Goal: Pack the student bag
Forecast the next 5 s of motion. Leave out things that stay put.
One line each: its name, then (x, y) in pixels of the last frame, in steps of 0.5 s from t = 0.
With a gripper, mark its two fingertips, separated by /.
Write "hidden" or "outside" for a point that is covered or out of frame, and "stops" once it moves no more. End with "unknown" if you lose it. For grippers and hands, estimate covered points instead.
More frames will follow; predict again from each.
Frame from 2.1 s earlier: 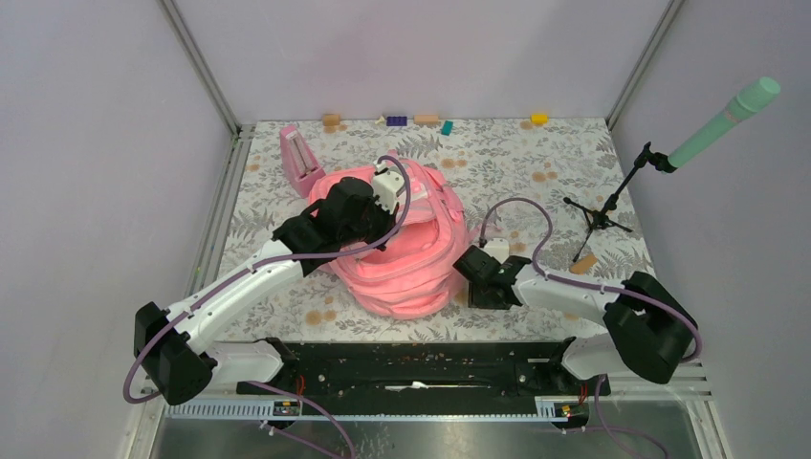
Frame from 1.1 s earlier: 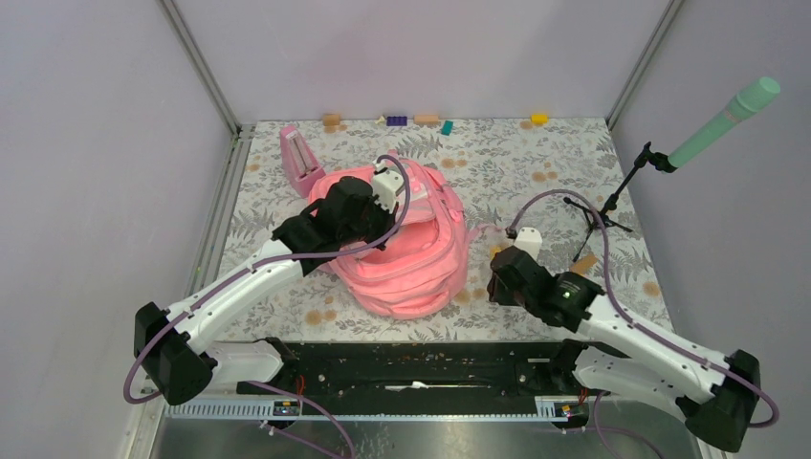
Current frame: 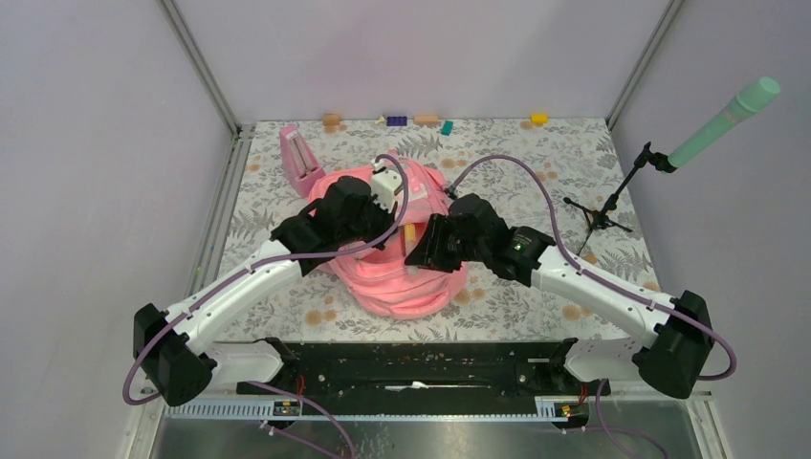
robot's left gripper: (397, 228)/(397, 228) (396, 226)/(396, 226) (395, 225)/(396, 225) (396, 226)/(396, 226) (380, 206)/(411, 227) (304, 197)/(341, 198) (281, 196)/(321, 196) (281, 197)/(322, 197) (282, 198)/(323, 197) (282, 197)/(323, 197) (303, 202)/(338, 202)
robot's right gripper: (407, 261)/(415, 263) (404, 236)/(411, 239) (403, 231)/(415, 234) (416, 226)/(437, 226) (436, 240)/(457, 235) (367, 269)/(384, 261) (348, 284)/(363, 277) (356, 278)/(369, 271) (357, 279)/(368, 274) (365, 270)/(365, 270) (374, 270)/(374, 270)

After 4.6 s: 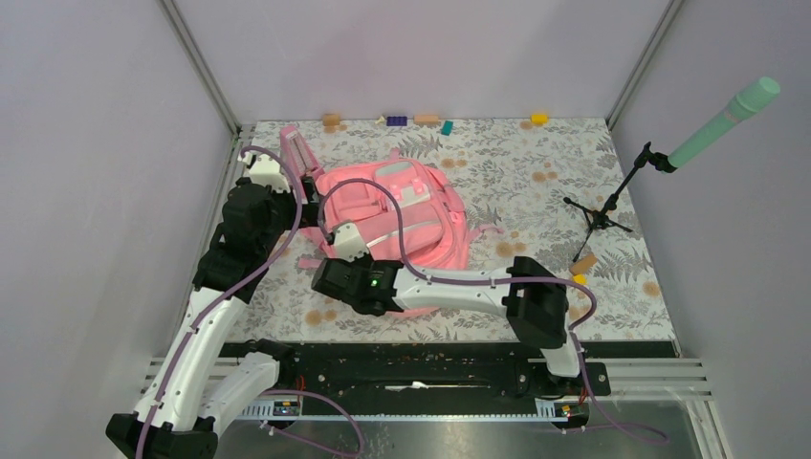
robot's left gripper: (283, 197)/(323, 197) (319, 219)/(349, 217) (350, 248)/(367, 241) (367, 248)/(368, 247) (367, 246)/(368, 246) (363, 246)/(364, 245) (351, 246)/(352, 246) (328, 238)/(354, 235) (387, 244)/(407, 270) (412, 252)/(424, 279) (422, 251)/(430, 271)
robot's right gripper: (366, 271)/(366, 271) (375, 271)/(375, 271) (374, 272)/(374, 272) (376, 272)/(376, 272) (385, 272)/(385, 272) (408, 264)/(408, 264) (429, 256)/(429, 256) (444, 256)/(444, 256) (441, 262)/(441, 262) (441, 269)/(441, 269) (442, 272)/(442, 272)

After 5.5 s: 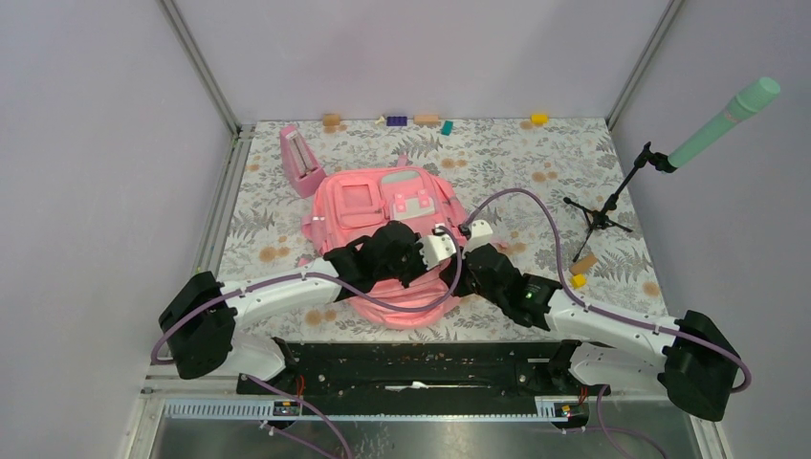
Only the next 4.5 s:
pink backpack: (389, 246) (389, 246) (389, 246) (387, 252) (384, 252) (388, 250) (413, 238) (429, 227) stops
robot's left gripper: (428, 263)/(428, 264) (427, 265)/(428, 265) (426, 264)/(426, 264) (418, 265)/(418, 266) (416, 267)/(417, 267) (414, 261)/(414, 261) (449, 239)/(449, 240) (436, 205)/(456, 232) (373, 180)/(407, 194) (262, 197)/(306, 190)
robot's right gripper: (442, 274)/(442, 274) (434, 273)/(438, 272) (437, 270)/(437, 270) (441, 264)/(441, 264) (441, 257)/(441, 257) (438, 249)/(438, 249) (474, 233)/(474, 233) (481, 227)/(507, 226) (507, 225)/(544, 224) (545, 216)/(587, 219)

